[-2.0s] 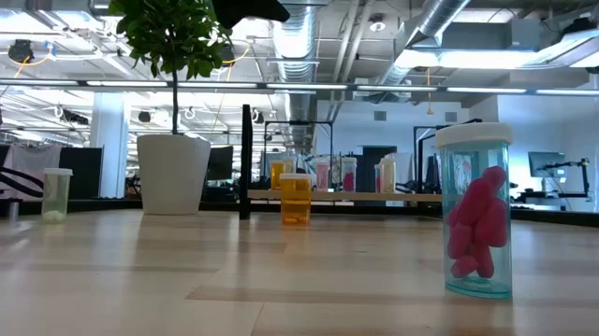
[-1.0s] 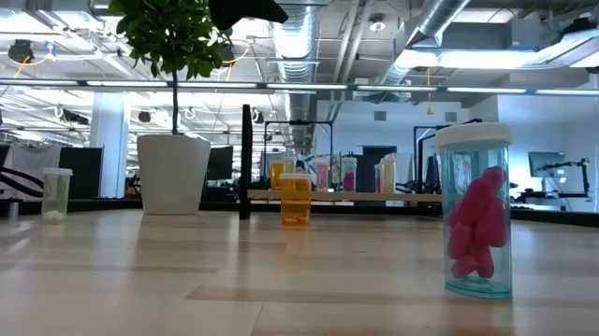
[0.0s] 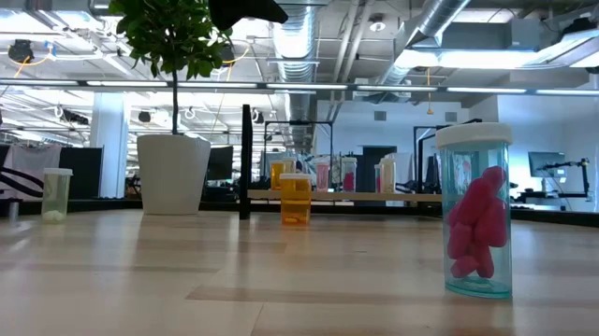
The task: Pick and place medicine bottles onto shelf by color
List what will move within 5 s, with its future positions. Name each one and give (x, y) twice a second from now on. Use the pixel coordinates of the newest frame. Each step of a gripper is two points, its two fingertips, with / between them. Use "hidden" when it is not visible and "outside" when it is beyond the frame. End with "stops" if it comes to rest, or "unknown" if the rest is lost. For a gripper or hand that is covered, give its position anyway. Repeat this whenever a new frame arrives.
orange pill bottle: hidden hidden hidden hidden (469, 139) (425, 145) (422, 155) (416, 156) (414, 157) (418, 163) (422, 168)
robot's left gripper: (285, 19)/outside (285, 19)/outside (282, 23)/outside (262, 43)/(265, 9) (243, 61)/(243, 38) (257, 81)/(261, 66) (273, 90)/(283, 76) (277, 89)/(288, 74) stops
robot's right gripper: outside outside outside outside (436, 132)/(462, 139) (423, 139)/(441, 141) (423, 151)/(438, 151) (416, 153)/(422, 153) (418, 153)/(412, 150) (424, 156)/(414, 152) (436, 164)/(422, 161)

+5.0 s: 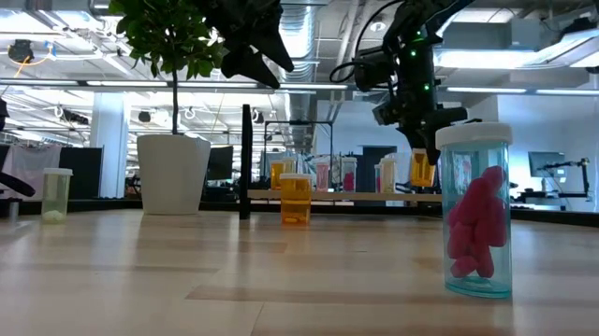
orange pill bottle: (422, 168) (422, 174) (416, 175) (415, 175) (413, 175) (411, 175) (409, 175) (407, 175) (417, 175) (415, 175) (403, 175)
robot's right gripper: (436, 164)/(422, 161) (436, 172)/(420, 169) (428, 174)/(414, 169) (424, 174)/(411, 167) (419, 174)/(409, 166) (413, 174)/(405, 166) (411, 174)/(408, 166) (409, 173)/(409, 164) (422, 174)/(423, 165) (417, 174)/(421, 165) (403, 173)/(405, 164)

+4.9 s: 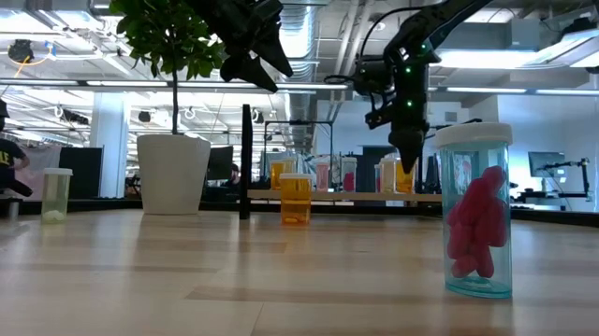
orange pill bottle: (403, 175) (403, 175) (408, 175) (409, 175) (409, 175) (408, 175) (408, 175) (410, 175) (415, 175) stops
robot's left gripper: (278, 91)/(291, 77) (277, 91)/(290, 78) (259, 71)/(270, 53) outside (170, 17)/outside (131, 156)/(132, 131) (58, 209)/(66, 194) stops
robot's right gripper: (407, 173)/(409, 165) (402, 173)/(404, 164) (415, 174)/(415, 165) (414, 174)/(416, 165) (412, 174)/(417, 165) (411, 173)/(416, 165) (411, 174)/(417, 167) (411, 173)/(418, 164) (414, 175)/(426, 168) stops

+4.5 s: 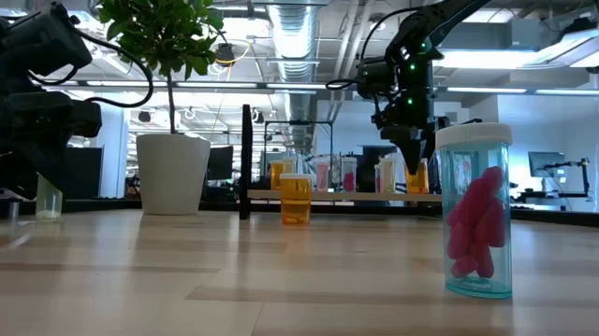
robot's right gripper: (414, 175)/(425, 168) (413, 175)/(424, 168) (414, 175)/(427, 170) (413, 177)/(431, 169) (417, 171)/(436, 163) (415, 144)/(435, 139) (404, 126)/(425, 124) (390, 104)/(426, 113) (388, 111)/(449, 120) (392, 116)/(450, 119) (340, 105)/(438, 139)

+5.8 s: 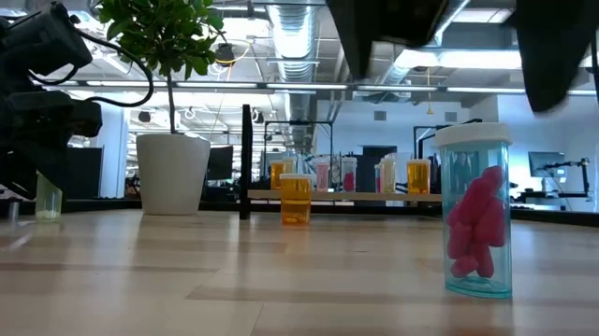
teal bottle with pink pills: (475, 210) (475, 210) (475, 210) (475, 210) (471, 209) (469, 188) (431, 148) (394, 134) (376, 138) (358, 143) (346, 139)
robot's right gripper: (380, 94)/(573, 119) (395, 147)/(592, 164) (397, 205)/(592, 218) (410, 207)/(554, 217) (436, 208)/(549, 216) (457, 207)/(524, 210) (421, 144)/(460, 140) (379, 123)/(401, 120) (366, 135)/(380, 133) (357, 140)/(369, 139) (340, 137)/(353, 137)

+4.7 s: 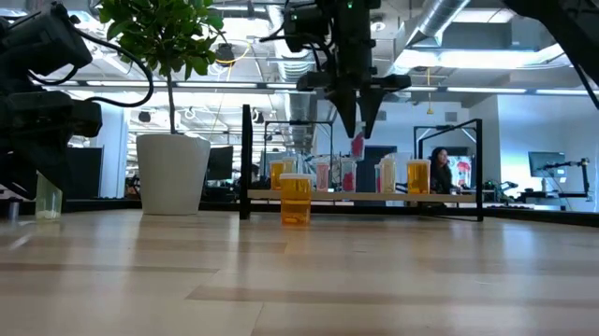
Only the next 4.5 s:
teal bottle with pink pills: (358, 141) (338, 138) (335, 153) (324, 153) (324, 165) (324, 172) stops
robot's right gripper: (356, 138)/(368, 137) (336, 137)/(349, 137) (333, 150)/(344, 150) (323, 151)/(331, 151) (324, 168)/(332, 168) (324, 171)/(332, 170) (321, 171)/(329, 170) (317, 171)/(330, 171) (321, 169)/(337, 169) (320, 142)/(339, 144)

